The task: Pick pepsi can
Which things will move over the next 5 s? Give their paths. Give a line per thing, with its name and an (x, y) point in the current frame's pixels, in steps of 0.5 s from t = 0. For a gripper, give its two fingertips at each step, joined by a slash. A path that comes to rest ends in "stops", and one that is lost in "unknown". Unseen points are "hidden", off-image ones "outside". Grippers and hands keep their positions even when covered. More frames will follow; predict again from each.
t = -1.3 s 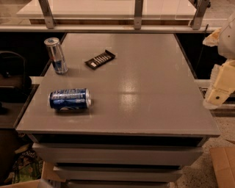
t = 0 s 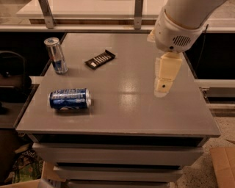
robot gripper: (160, 95)/(158, 82) (137, 96)/(134, 82) (129, 97)/(126, 83) (127, 98)/(124, 84) (122, 102)/(119, 86) (117, 105)/(113, 89) (111, 107)/(107, 90) (106, 109)/(102, 92) (101, 110)/(96, 93) (95, 111)/(90, 93) (90, 112)/(85, 95)

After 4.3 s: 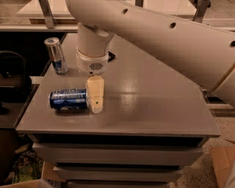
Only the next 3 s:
blue Pepsi can: (70, 99) (69, 99) (68, 99) (67, 99) (67, 98) (69, 94) (72, 88)
robot gripper: (97, 111)/(92, 93) (92, 112)/(86, 94) (87, 113)/(81, 95) (83, 112)/(78, 97) (83, 109)/(79, 97) (85, 105)/(81, 94) (89, 99)/(84, 88)

